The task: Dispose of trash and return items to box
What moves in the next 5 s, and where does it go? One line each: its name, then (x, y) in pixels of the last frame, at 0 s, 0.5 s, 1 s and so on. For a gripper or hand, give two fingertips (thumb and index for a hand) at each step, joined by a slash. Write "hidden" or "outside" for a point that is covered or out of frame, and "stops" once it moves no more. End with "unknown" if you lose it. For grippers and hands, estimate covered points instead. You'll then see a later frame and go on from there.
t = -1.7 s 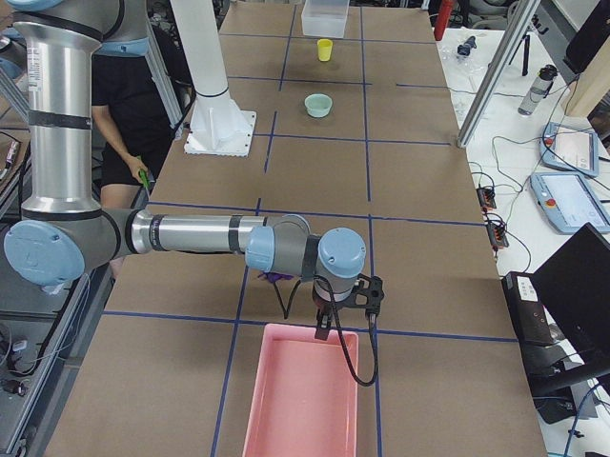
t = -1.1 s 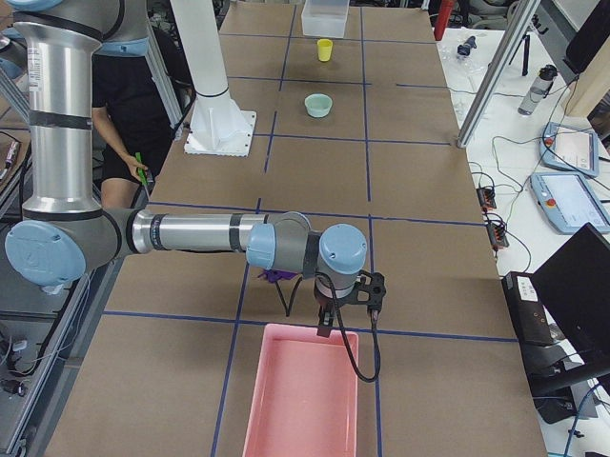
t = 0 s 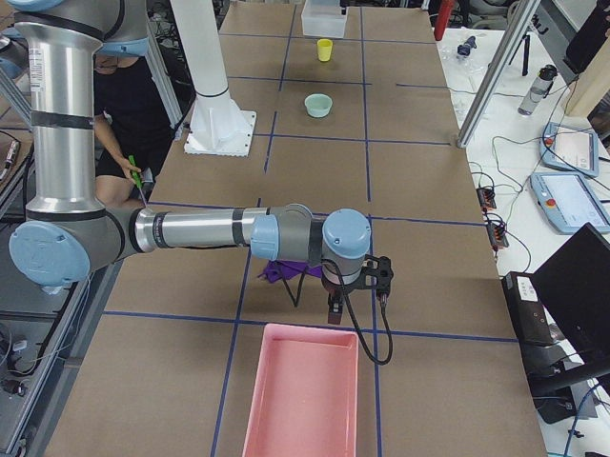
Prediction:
yellow cup: (324, 49) (324, 49) (324, 49) (324, 48) (325, 44) (325, 40) (336, 26) (351, 8) hidden hidden hidden
robot's left gripper: (348, 10)/(344, 18) (329, 28)/(327, 35) (324, 39)/(323, 46) (325, 45)/(324, 50) (326, 48)/(326, 48) (325, 41)/(325, 42) (331, 29)/(331, 29) (350, 6)/(350, 6) outside outside outside
robot's right gripper: (338, 282)/(334, 317) (338, 279)/(335, 313) (340, 275)/(338, 309) (343, 273)/(341, 306) (344, 271)/(342, 305) (343, 258)/(342, 289) (335, 246)/(331, 274) (321, 235)/(319, 259) (305, 233)/(306, 255) (296, 237)/(297, 258) (294, 249)/(294, 255)

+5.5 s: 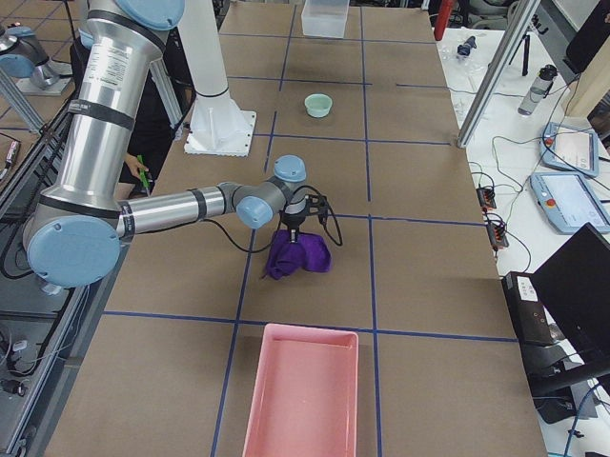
purple cloth: (297, 254) (311, 239) (325, 225) (333, 233) (339, 240) (340, 244) (339, 261) (337, 282) (332, 311) (321, 364) (310, 412)
yellow cup: hidden hidden (331, 2) (329, 8) (326, 14) (324, 19) stops
robot's left gripper: outside outside outside (328, 10)/(328, 11) (327, 15)/(326, 15) (327, 16)/(326, 17) (333, 10)/(327, 15) outside outside outside/(352, 6) (344, 27)/(343, 32)
robot's right gripper: (295, 243)/(295, 244) (305, 223)/(304, 225) (317, 212)/(317, 214) (326, 216)/(326, 218) (328, 227)/(328, 229) (327, 232)/(327, 234) (327, 235)/(327, 237) (326, 247)/(326, 249) (321, 309)/(321, 311) (301, 375)/(302, 377) (301, 395)/(303, 407)

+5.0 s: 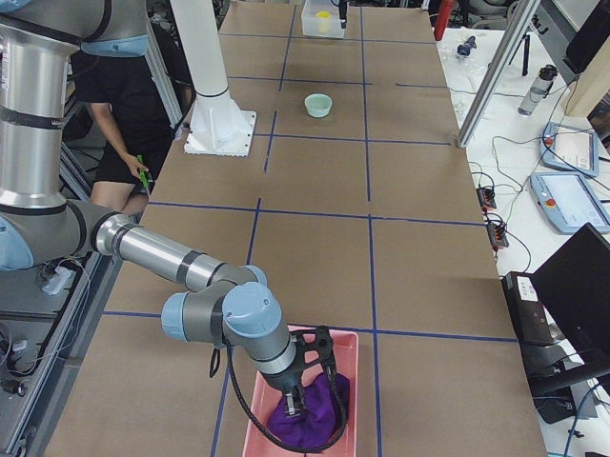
mint green bowl: (318, 106) (318, 106) (318, 106) (318, 106) (318, 106) (318, 105) (319, 99) (325, 87) (338, 63) (352, 39) (361, 23)
human hand: (148, 169)/(143, 180) (148, 169)/(143, 180) (145, 169)/(142, 180) (141, 168)/(139, 180) (139, 167)/(135, 179) stops
robot's left gripper: (345, 26)/(344, 31) (336, 49)/(336, 54) (324, 72)/(327, 78) (319, 88)/(321, 97) (318, 94)/(321, 103) (318, 101)/(318, 104) (314, 100)/(314, 100) (330, 76)/(330, 76) (347, 52)/(347, 53) (358, 29)/(358, 30) (367, 6)/(367, 6)
robot's right gripper: (301, 395)/(302, 407) (311, 360)/(311, 400) (331, 313)/(328, 354) (338, 286)/(335, 324) (342, 276)/(341, 313) (343, 274)/(344, 310) (343, 271)/(344, 307) (339, 278)/(341, 312) (338, 278)/(339, 313) (347, 279)/(348, 314) (348, 278)/(349, 313)

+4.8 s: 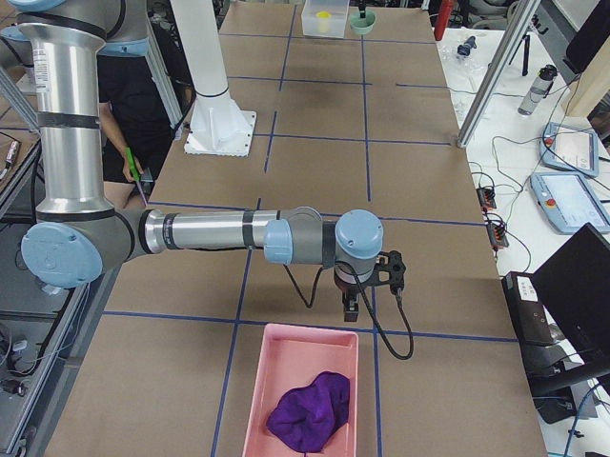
mint green bowl: (361, 23) hidden hidden hidden hidden (325, 10) stops
robot's left gripper: (365, 14)/(365, 14) outside outside outside outside outside outside outside outside outside outside

